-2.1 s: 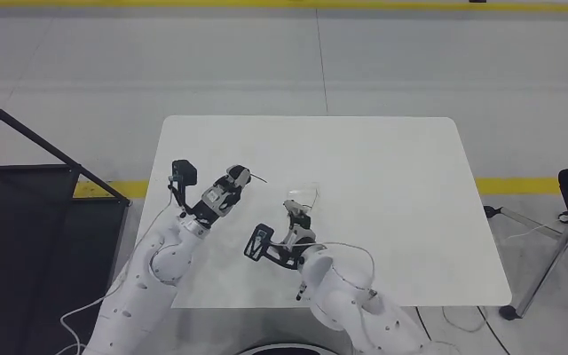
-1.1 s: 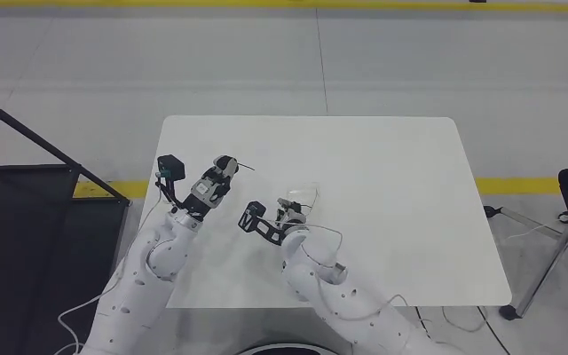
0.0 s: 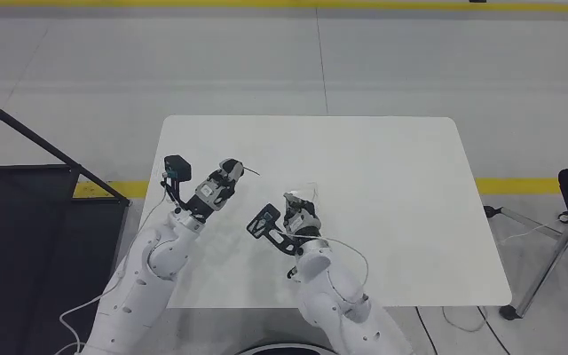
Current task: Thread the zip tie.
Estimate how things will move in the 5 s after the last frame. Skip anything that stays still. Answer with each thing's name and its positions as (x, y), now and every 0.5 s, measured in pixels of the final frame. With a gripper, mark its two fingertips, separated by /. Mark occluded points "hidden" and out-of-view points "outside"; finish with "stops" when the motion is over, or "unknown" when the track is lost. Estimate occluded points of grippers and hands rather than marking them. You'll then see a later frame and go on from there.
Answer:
black zip tie: (246, 169) (270, 183) (276, 189) (286, 200) (296, 212) (304, 221) stops
black zip tie: (300, 203) (312, 213) (318, 222) (310, 225) (303, 228) stops
robot's left gripper: (241, 161)/(241, 162) (268, 175)/(268, 175) (275, 181)/(275, 181) (300, 202)/(300, 202) (306, 210)/(306, 210) (308, 215)/(308, 215) stops
robot's right gripper: (289, 194)/(289, 194) (308, 208)/(309, 207) (314, 218)/(314, 218) (292, 240)/(292, 240) (290, 242)/(291, 242) (292, 232)/(292, 232) (293, 230)/(294, 229) (292, 230)/(292, 230) (294, 227)/(294, 227) stops

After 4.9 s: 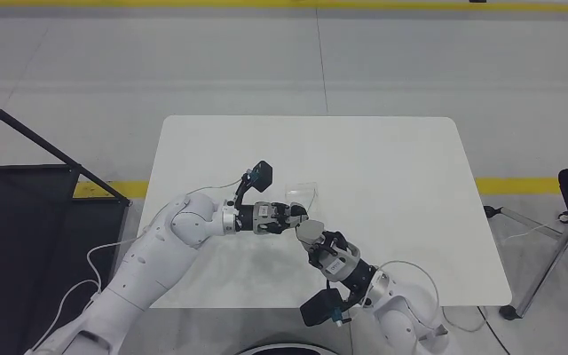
robot's right gripper: (295, 227)/(295, 226) (294, 227)/(295, 226) (290, 231)/(290, 231) (286, 238)/(286, 238) (286, 235)/(286, 235) (289, 232)/(289, 232) (289, 232)/(290, 232) (290, 234)/(290, 233) (292, 230)/(292, 229) (294, 227)/(295, 226) (304, 220)/(305, 220)

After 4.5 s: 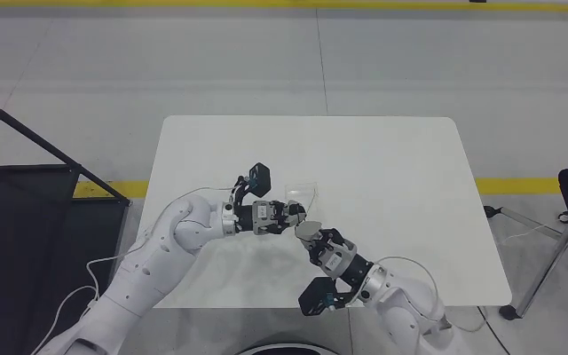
black zip tie: (304, 221) (307, 227) (310, 233) (308, 229) (307, 222) (307, 224) (306, 225) (305, 223) (302, 207) (299, 199) (297, 196)
black zip tie: (300, 225) (304, 225) (309, 225) (304, 225) (296, 230) (301, 229) (301, 228) (300, 226) (299, 214) (296, 208) (295, 205)
robot's left gripper: (307, 214)/(307, 214) (309, 220)/(309, 221) (312, 224)/(312, 225) (312, 222)/(312, 222) (309, 214)/(309, 215) (310, 217)/(310, 218) (312, 224)/(312, 224) (310, 220)/(310, 220) (304, 201)/(304, 202) (296, 188)/(296, 189) (295, 187)/(295, 187)
robot's right gripper: (294, 227)/(295, 226) (304, 220)/(305, 220) (305, 221)/(306, 220) (300, 223)/(300, 223) (289, 237)/(289, 236) (297, 230)/(297, 229) (299, 227)/(300, 227) (297, 225)/(297, 225) (292, 240)/(329, 211) (306, 249)/(360, 196) (309, 248)/(349, 195)

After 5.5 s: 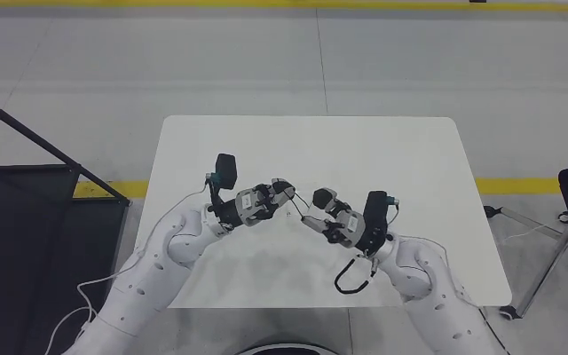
black zip tie: (297, 196) (298, 196) (299, 197) (300, 191) (303, 193) (294, 203) (288, 209) (286, 211) (287, 210) stops
black zip tie: (295, 205) (295, 205) (295, 206) (292, 199) (300, 200) (293, 211) (287, 218) (286, 217) (290, 212) stops
robot's left gripper: (295, 186)/(295, 187) (295, 187)/(295, 188) (295, 188)/(295, 189) (294, 185)/(299, 197) (273, 176)/(282, 223) (268, 176)/(246, 209) (263, 173)/(236, 193) (270, 179)/(246, 193) (275, 186)/(261, 189) (275, 187)/(266, 189) (275, 188)/(269, 189)
robot's right gripper: (302, 223)/(318, 190) (300, 209)/(305, 197) (301, 203)/(301, 202) (306, 198)/(306, 197) (313, 203)/(314, 202) (302, 213)/(302, 213) (305, 213)/(305, 212) (295, 224)/(295, 224) (298, 217)/(298, 217) stops

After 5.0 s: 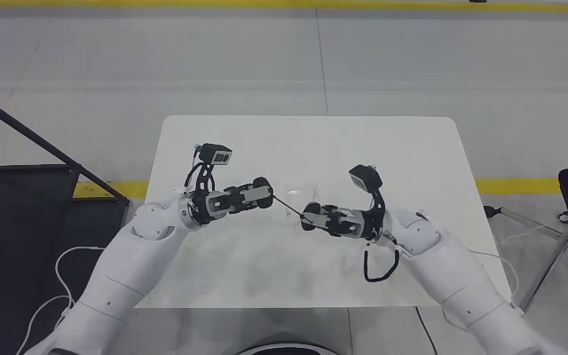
black zip tie: (288, 207) (289, 207) (303, 204) (319, 201) (332, 192) (334, 189) (323, 197) (313, 205) (307, 208) (310, 204) (311, 202)
black zip tie: (292, 209) (293, 207) (279, 200) (281, 196) (299, 182) (304, 175) (294, 183) (283, 192) (277, 196) (280, 193) (281, 192)
robot's left gripper: (275, 188)/(269, 189) (273, 190)/(273, 190) (273, 189)/(273, 189) (273, 189)/(273, 189) (273, 189)/(273, 189) (273, 189)/(272, 189) (271, 179)/(250, 184) (279, 187)/(248, 192) (280, 189)/(267, 190) (279, 189)/(269, 190) (275, 190)/(274, 191)
robot's right gripper: (301, 215)/(301, 215) (301, 216)/(300, 215) (317, 208)/(316, 208) (337, 203)/(336, 203) (352, 204)/(351, 204) (346, 211)/(346, 210) (335, 210)/(335, 209) (323, 219)/(322, 219) (322, 217)/(321, 217) (325, 214)/(324, 214) (327, 211)/(326, 211)

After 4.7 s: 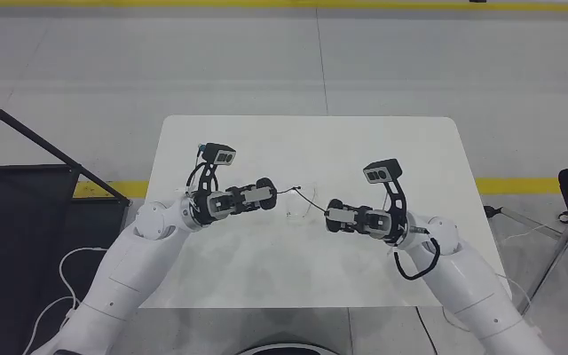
black zip tie: (311, 202) (311, 202) (325, 196) (320, 193) (315, 187) (309, 171) (304, 162) (305, 179) stops
black zip tie: (282, 192) (280, 193) (285, 194) (283, 193) (284, 189) (291, 181) (296, 177) (293, 191) (291, 197) stops
robot's left gripper: (279, 189)/(270, 191) (275, 190)/(274, 190) (275, 190)/(274, 191) (275, 191)/(275, 191) (273, 188)/(273, 188) (284, 180)/(285, 181) (294, 175)/(294, 176) (295, 195)/(295, 196) (292, 203)/(292, 203) (295, 203)/(295, 206) (296, 197)/(299, 219)
robot's right gripper: (326, 212)/(326, 212) (327, 211)/(327, 211) (354, 194)/(353, 193) (366, 193)/(365, 193) (346, 203)/(323, 200) (397, 198)/(348, 185) (399, 203)/(350, 186) stops

